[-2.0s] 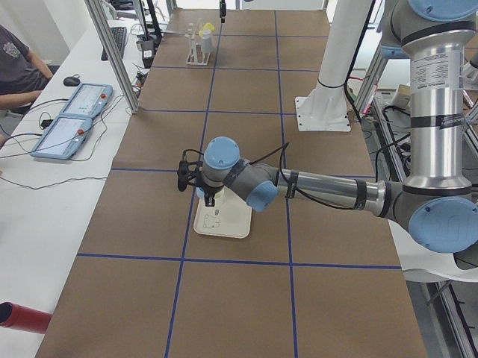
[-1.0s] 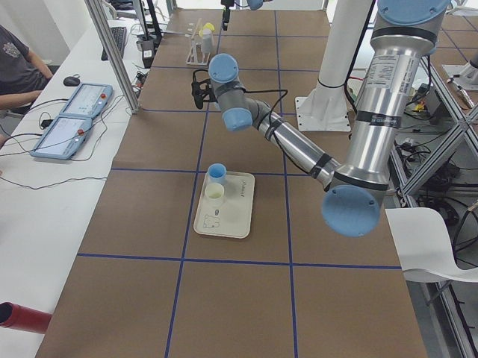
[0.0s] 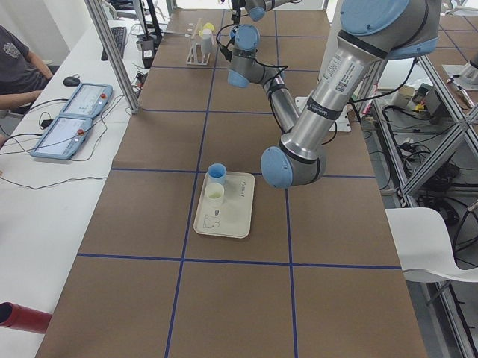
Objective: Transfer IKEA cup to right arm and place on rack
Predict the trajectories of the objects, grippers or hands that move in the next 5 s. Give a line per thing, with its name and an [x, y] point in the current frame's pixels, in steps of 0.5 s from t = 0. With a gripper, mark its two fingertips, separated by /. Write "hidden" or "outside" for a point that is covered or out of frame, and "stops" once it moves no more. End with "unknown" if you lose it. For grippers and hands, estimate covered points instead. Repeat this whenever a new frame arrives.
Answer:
robot's left gripper: [245, 43]/[244, 42] [237, 39]/[237, 39] [236, 37]/[236, 36] [239, 34]/[238, 34] [241, 31]/[240, 31] [242, 29]/[242, 29] [244, 28]/[244, 28] [245, 28]/[245, 28] [246, 28]/[245, 28] [246, 29]/[244, 28] [253, 32]/[236, 29]
robot's right gripper: [234, 22]/[235, 33] [239, 13]/[240, 30] [242, 12]/[243, 30] [239, 12]/[239, 32] [237, 12]/[237, 32] [235, 13]/[235, 33] [234, 13]/[234, 33] [234, 13]/[235, 33] stops

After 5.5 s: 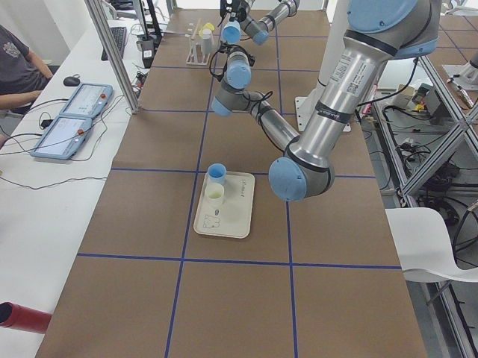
light blue cup: [231, 32] [215, 28] [199, 24] [185, 19] [179, 13] [181, 19] [182, 25] [184, 30] [185, 32] [186, 37] [187, 41]
robot's left gripper: [245, 54]/[226, 45] [227, 89]/[214, 72] [205, 113]/[194, 93] [186, 134]/[179, 114] [182, 146]/[176, 126] [183, 147]/[177, 126] [183, 146]/[177, 126] [183, 145]/[177, 125] [186, 153]/[180, 133] [196, 185]/[193, 165] [213, 211]/[210, 191]
robot's right gripper: [231, 24]/[230, 37] [211, 38]/[210, 46] [192, 29]/[193, 31] [186, 18]/[186, 13] [179, 14]/[179, 8] [181, 22]/[182, 16] [182, 27]/[183, 21] [183, 31]/[184, 26] [185, 34]/[185, 29] [186, 35]/[186, 27] [184, 32]/[185, 24]

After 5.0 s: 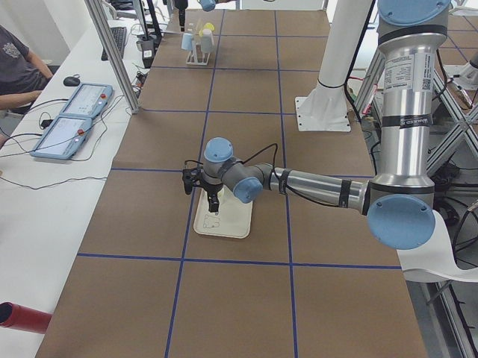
pale yellow cup: [214, 195] [214, 195] [213, 192] [210, 182] [206, 173] [211, 138] [217, 102] hidden hidden [226, 48] [227, 43]
robot's left gripper: [214, 211]/[211, 191] [221, 213]/[218, 195] [220, 206]/[219, 202] [212, 203]/[212, 202] [208, 173]/[208, 173] [209, 134]/[208, 133] [228, 99]/[227, 99] [236, 78]/[236, 77] [236, 61]/[235, 61] [233, 54]/[233, 54] [234, 45]/[233, 45]
robot's right gripper: [184, 32]/[185, 24] [184, 31]/[184, 23] [186, 30]/[186, 23] [186, 30]/[186, 22] [191, 24]/[193, 18] [204, 18]/[206, 15] [213, 24]/[215, 25] [223, 28]/[224, 33] [234, 31]/[233, 41] [237, 28]/[235, 41] [239, 28]/[237, 43]

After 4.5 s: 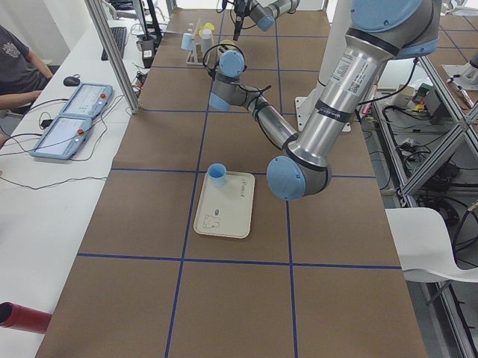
pale yellow cup: [226, 48] [227, 44] [228, 39] [229, 35] [231, 33] stops
robot's left gripper: [233, 55]/[233, 54] [234, 45]/[233, 45] [237, 43]/[236, 42] [239, 40]/[238, 40] [241, 38]/[240, 38] [242, 38]/[241, 38] [242, 39]/[241, 38] [242, 38]/[242, 38] [243, 39]/[241, 38] [250, 41]/[234, 39] [247, 57]/[226, 49]

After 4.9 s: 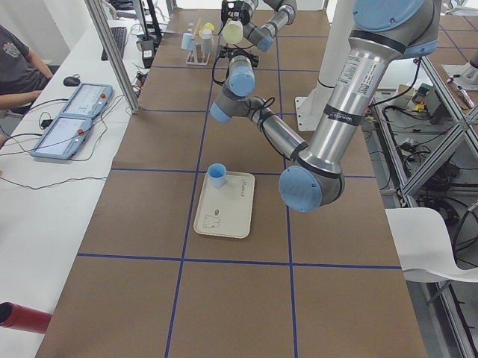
pale yellow cup: [233, 31] [220, 29] [207, 26] [196, 22] [189, 13] [182, 4] [179, 11] [181, 18] [183, 21] stops
robot's left gripper: [248, 53]/[227, 46] [236, 84]/[221, 69] [217, 116]/[204, 98] [204, 130]/[192, 111] [200, 140]/[190, 121] [200, 141]/[189, 121] [201, 139]/[191, 120] stops
robot's right gripper: [234, 22]/[233, 38] [221, 29]/[220, 41] [202, 22]/[202, 29] [194, 9]/[196, 10] [190, 2]/outside [184, 4]/outside [180, 13]/[181, 8] [182, 21]/[184, 15] [183, 24]/[184, 18] stops

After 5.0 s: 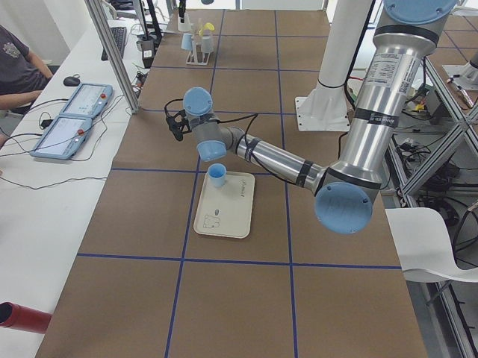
pale yellow cup: [184, 23] [185, 24] [187, 24] [188, 25] [188, 27] [189, 29] [189, 32] stops
robot's left gripper: [204, 138]/[194, 118] [204, 137]/[194, 117] [205, 135]/[194, 115] [205, 133]/[195, 113] [208, 128]/[197, 108] [209, 126]/[198, 107] [209, 126]/[198, 107] [209, 126]/[198, 107] [212, 134]/[201, 115] [215, 158]/[206, 138] [213, 176]/[208, 157]

